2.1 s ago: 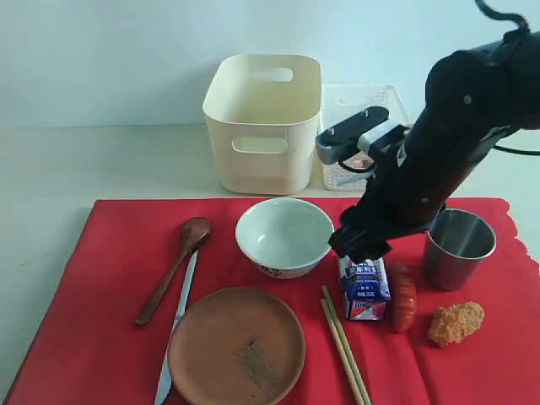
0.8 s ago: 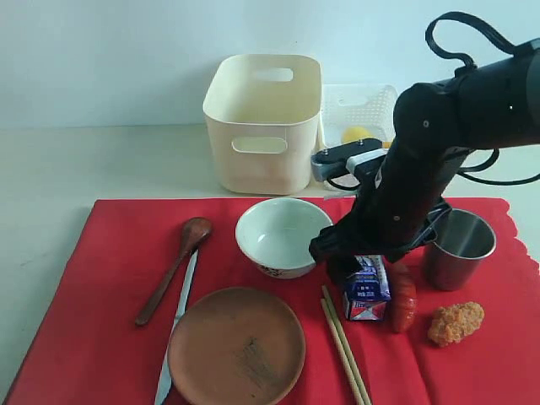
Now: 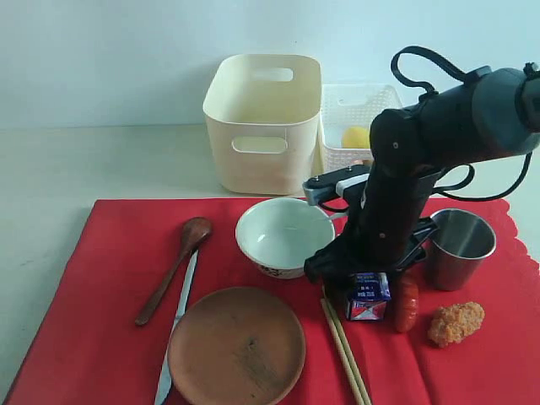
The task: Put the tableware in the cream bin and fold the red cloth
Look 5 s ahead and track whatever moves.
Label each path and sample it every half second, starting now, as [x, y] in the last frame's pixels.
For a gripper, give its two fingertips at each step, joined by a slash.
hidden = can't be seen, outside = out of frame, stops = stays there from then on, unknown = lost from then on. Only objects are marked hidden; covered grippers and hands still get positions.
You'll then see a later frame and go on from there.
blue and white milk carton: [364, 285] [367, 266] [375, 219] [414, 129] [401, 89] [358, 81] [363, 78] [365, 91] [360, 124] stops
robot's right gripper: [330, 301]/[380, 281] [339, 296]/[377, 279] [344, 233]/[385, 218] [398, 136]/[445, 130] [377, 90]/[413, 93] [335, 90]/[363, 90] [352, 91]/[380, 82] [356, 107]/[384, 96] [351, 91]/[385, 78] [394, 88]/[427, 77] [437, 105]/[475, 95]

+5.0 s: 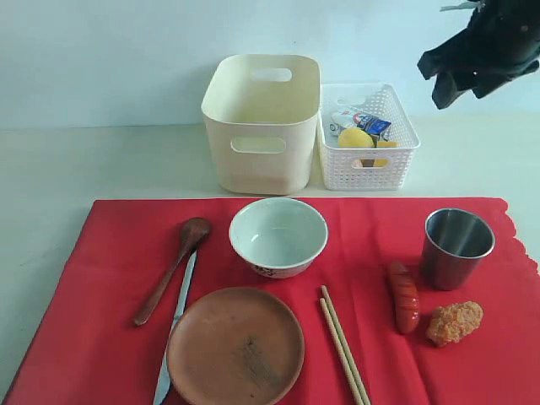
fried chicken nugget: [456, 323] [456, 323] [456, 323] [456, 323] [456, 323] [453, 320] [456, 324] [454, 315] [439, 287] [410, 255] [387, 226]
robot's right gripper: [434, 102]/[472, 92] [484, 135]/[529, 122] [449, 198]/[480, 174] [442, 268]/[448, 226] [470, 351]/[446, 304] [474, 357]/[448, 314] [469, 355]/[447, 313] [488, 374]/[467, 336] [477, 343]/[459, 303] [401, 277]/[404, 238] [367, 241]/[387, 215]

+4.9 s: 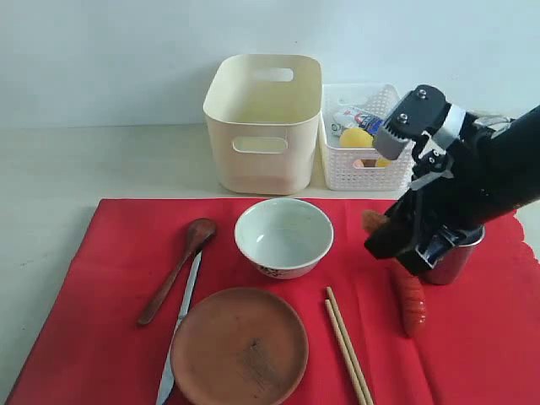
fried chicken nugget: [386, 233] [394, 185] [381, 138] [387, 118] [357, 122] [347, 126] [340, 136] [337, 142] stops
robot's right gripper: [370, 252]/[388, 224] [370, 193]/[398, 176] [360, 134]/[392, 125] [368, 112]/[398, 108] [332, 122]/[357, 117] [334, 128]/[358, 121] [367, 104]/[402, 96] [411, 112]/[453, 104] [463, 88]/[516, 79] [426, 107]/[473, 96] [408, 219]/[449, 206]

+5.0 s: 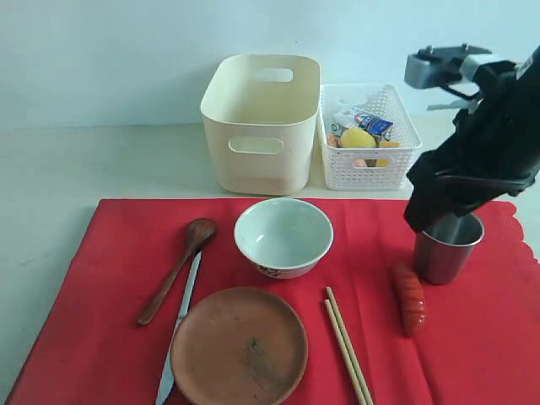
red sausage: [410, 300] [410, 300] [410, 300] [410, 300] [408, 300] [403, 251] [397, 180] [390, 108] [380, 72] [367, 91] [356, 109]
robot's right gripper: [408, 219]/[449, 206] [407, 284]/[451, 275] [398, 301]/[443, 287] [391, 319]/[433, 306] [399, 326]/[425, 318] [403, 280]/[429, 271] [399, 204]/[426, 195] [375, 129]/[403, 125] [375, 79]/[401, 78] [361, 102]/[382, 99] [352, 143]/[371, 139]

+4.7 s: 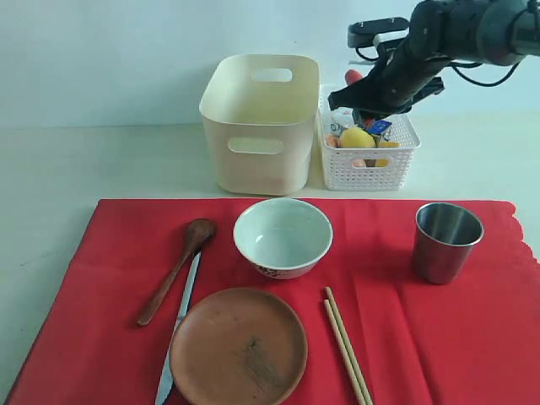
red sausage: [361, 99] [352, 116] [342, 132] [335, 136] stops
steel cup: [447, 242] [447, 242] [447, 242] [447, 242] [447, 242] [447, 242] [442, 243] [417, 201] [377, 122] [332, 84] [286, 77]
robot's right gripper: [354, 119]/[374, 116] [352, 143]/[371, 138] [356, 127]/[386, 120] [380, 108]/[415, 100] [444, 194]/[484, 180] [448, 228]/[488, 217] [446, 244]/[467, 239] [447, 212]/[451, 212] [387, 121]/[390, 121] [333, 45]/[336, 45] [297, 76]/[299, 76]

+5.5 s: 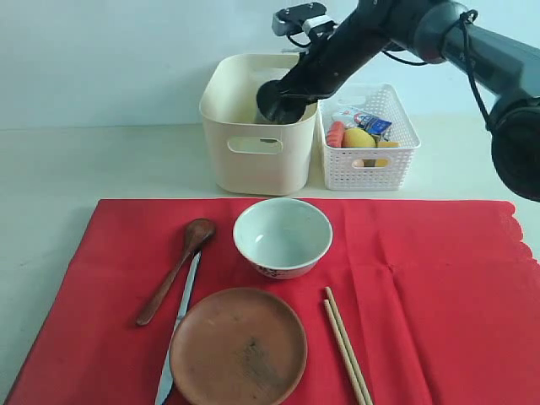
steel cup: [278, 111] [278, 142] stops
robot's right gripper: [284, 106]/[289, 104] [287, 104]/[308, 95] [309, 76]/[332, 67] [313, 47]/[333, 44] [282, 104]/[303, 98] [311, 183]/[332, 173] [376, 265]/[398, 252] [369, 333]/[390, 315] [342, 393]/[362, 374] [349, 398]/[369, 380] [352, 395]/[372, 377]

